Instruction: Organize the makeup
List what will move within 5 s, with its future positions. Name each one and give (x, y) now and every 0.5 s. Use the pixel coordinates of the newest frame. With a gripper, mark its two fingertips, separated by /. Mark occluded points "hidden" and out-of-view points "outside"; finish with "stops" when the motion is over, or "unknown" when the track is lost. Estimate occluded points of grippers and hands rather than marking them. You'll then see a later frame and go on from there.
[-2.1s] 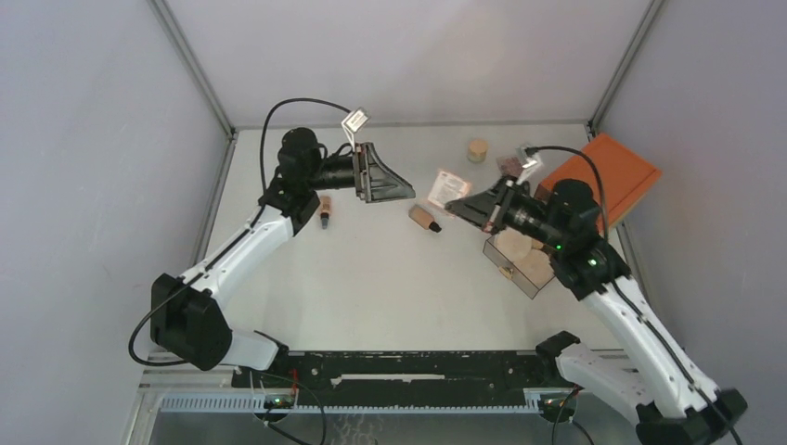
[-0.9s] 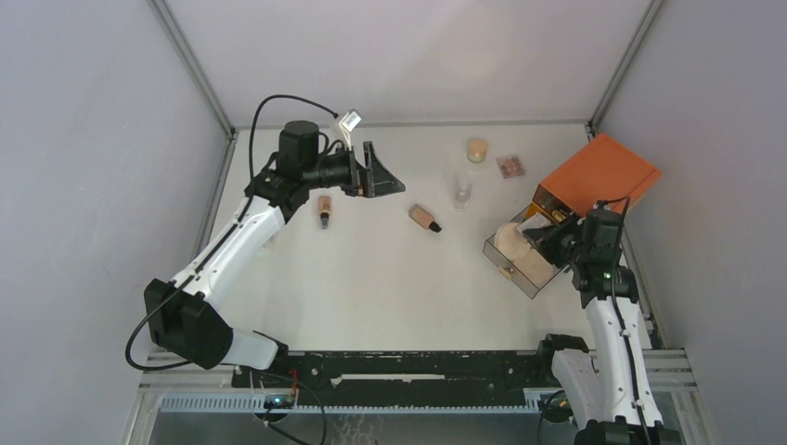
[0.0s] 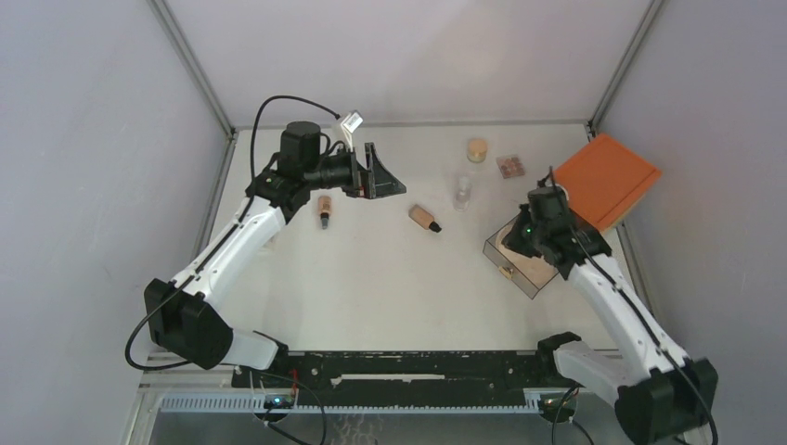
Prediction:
rose eyeshadow palette: (510, 166) (510, 166) (510, 166) (510, 166) (510, 166) (510, 166) (510, 166) (503, 164) (490, 159) (500, 192) (535, 248)
robot's left gripper: (386, 186)/(405, 188) (385, 186)/(405, 189) (348, 186)/(373, 189) (305, 198)/(336, 196) (296, 206)/(327, 203) (294, 206)/(326, 203) (294, 206)/(325, 203) (294, 207)/(325, 203) (296, 206)/(327, 203) (296, 199)/(327, 196) (328, 208)/(356, 209)
robot's right gripper: (507, 241)/(507, 241) (524, 237)/(524, 237) (491, 155)/(513, 160) (488, 145)/(516, 149) (505, 155)/(533, 161) (499, 168)/(526, 173) (498, 169)/(526, 170) (494, 168)/(514, 167) (479, 157)/(500, 158) (486, 182)/(509, 182) (519, 242)/(546, 245)

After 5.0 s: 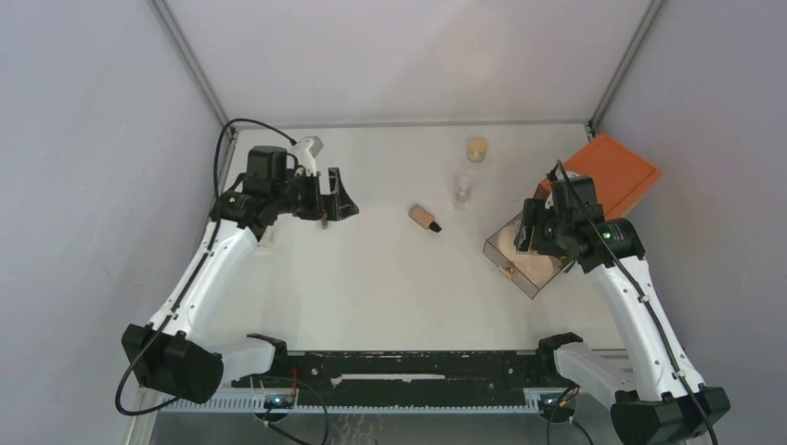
rose eyeshadow palette: (535, 247) (537, 262) (536, 267) (536, 267) hidden hidden hidden hidden hidden hidden hidden
wide clear drawer: (526, 254) (526, 254) (526, 254) (536, 246) (563, 224) stops
robot's left gripper: (328, 208)/(357, 209) (333, 208)/(362, 210) (337, 210)/(366, 211) (336, 209)/(365, 211) (340, 209)/(370, 211) (357, 206)/(388, 212) (422, 216)/(451, 228) (415, 205)/(446, 216) (449, 198)/(477, 204) (505, 240)/(524, 234) (520, 237)/(532, 225)
robot's right gripper: (519, 242)/(546, 245) (528, 247)/(561, 256) (494, 264)/(494, 264) (506, 259)/(506, 259) (546, 224)/(546, 224) (549, 204)/(549, 204) (604, 197)/(616, 209) (571, 195)/(582, 206) (570, 195)/(583, 207) (578, 197)/(591, 209) (578, 195)/(591, 208)

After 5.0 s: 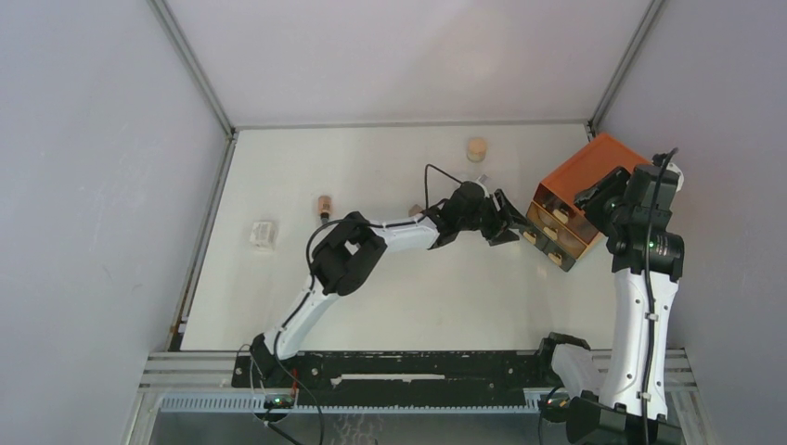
small clear drawer: (541, 229) (541, 229) (541, 226) (542, 225) (543, 224) (541, 225) (525, 235) (513, 242) stops
robot's left gripper: (520, 237)/(533, 226) (517, 248)/(527, 236) (523, 246)/(531, 236) (527, 239)/(535, 228) (527, 241)/(534, 230) (533, 234)/(536, 229) (501, 251)/(505, 247) (479, 266)/(482, 262) (455, 230)/(468, 224) (339, 203)/(362, 195) (310, 209)/(336, 200)
robot's right gripper: (578, 195)/(591, 208) (571, 195)/(585, 207) (567, 195)/(580, 206) (566, 195)/(579, 206) (564, 195)/(578, 206) (563, 196)/(576, 206) (563, 196)/(577, 206) (563, 196)/(576, 206) (518, 207)/(534, 212) (495, 229)/(517, 233) (480, 244)/(502, 247)

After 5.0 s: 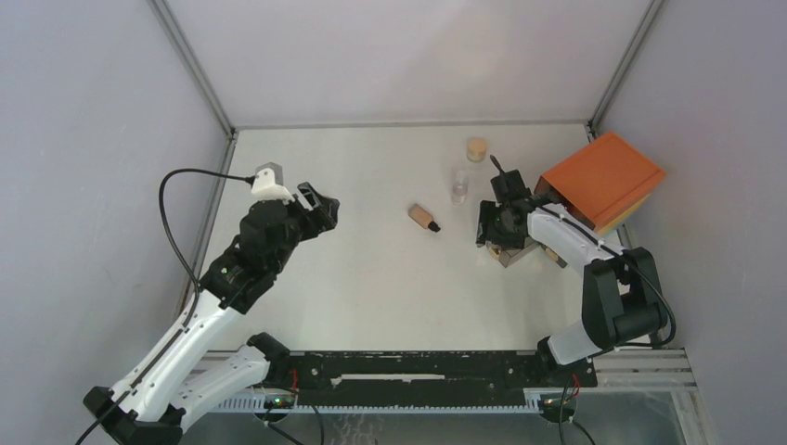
small white box: hidden hidden hidden hidden hidden (290, 239) (348, 251) (395, 264) (409, 282) (424, 300) (435, 313)
robot's left gripper: (310, 209)/(336, 200) (307, 212)/(334, 203) (290, 226)/(319, 214) (268, 221)/(301, 207) (241, 237)/(274, 225) (257, 240)/(276, 232) (295, 227)/(313, 223) (397, 271)/(413, 279) (379, 229)/(411, 243) (308, 211)/(343, 210) (309, 214)/(345, 213)
robot's right gripper: (480, 244)/(502, 247) (478, 245)/(500, 247) (476, 202)/(502, 205) (441, 200)/(466, 200) (438, 203)/(463, 203) (441, 201)/(465, 202) (456, 195)/(481, 198) (491, 202)/(516, 207) (471, 231)/(497, 231) (419, 302)/(442, 287) (423, 311)/(443, 299)

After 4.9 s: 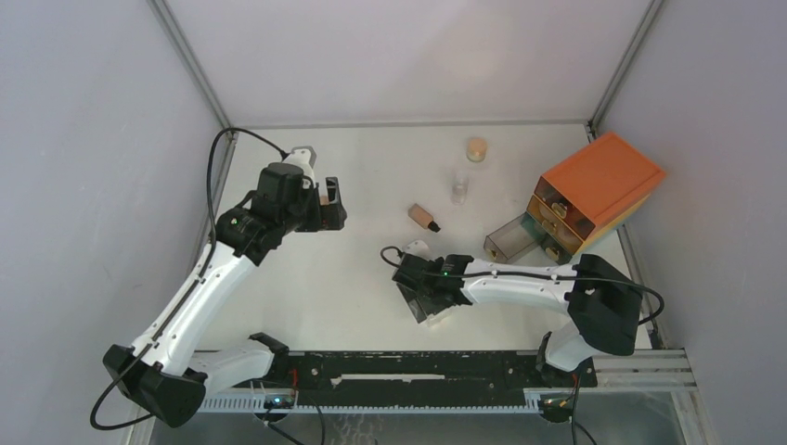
small white box: (435, 313) (463, 271) (509, 235) (521, 229) (519, 231) (518, 232) (517, 234) (513, 237) (511, 246) (512, 249) (520, 236)
robot's right gripper: (422, 312)/(445, 298) (441, 280)/(461, 273) (516, 216)/(538, 222) (515, 217)/(532, 230) (515, 221)/(530, 234) (516, 223)/(531, 236) (517, 225)/(532, 239) (515, 225)/(532, 239) (508, 235)/(510, 236) (504, 249)/(504, 249) (525, 237)/(525, 237)

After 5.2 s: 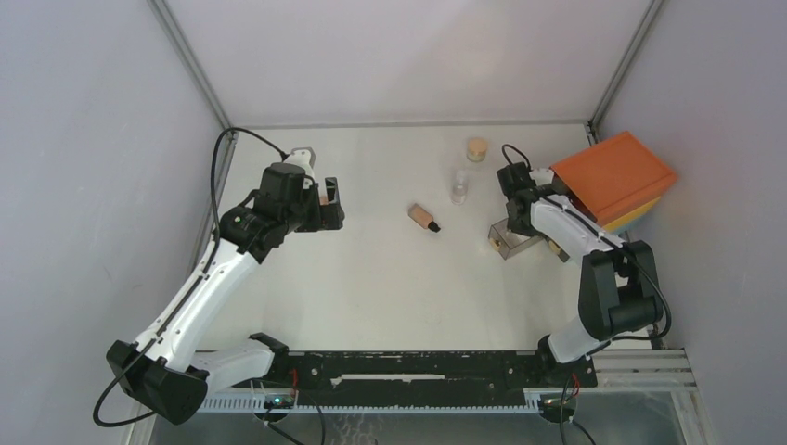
round beige jar: (477, 150) (477, 150) (477, 150) (477, 150) (477, 150) (477, 150) (478, 154) (479, 166) (510, 220) (514, 233) (513, 232)
robot's left gripper: (306, 215)/(342, 214) (306, 215)/(342, 214) (305, 216)/(341, 214) (299, 214)/(336, 213) (291, 208)/(328, 207) (287, 205)/(323, 204) (286, 205)/(322, 204) (286, 205)/(323, 204) (287, 200)/(324, 199) (288, 207)/(324, 205) (289, 207)/(324, 205)
robot's right gripper: (528, 232)/(528, 232) (518, 236)/(518, 236) (494, 187)/(511, 191) (468, 141)/(490, 147) (470, 148)/(494, 155) (469, 145)/(491, 151) (471, 146)/(488, 150) (472, 157)/(491, 161) (507, 217)/(527, 223) (509, 225)/(529, 232) (506, 225)/(525, 232)

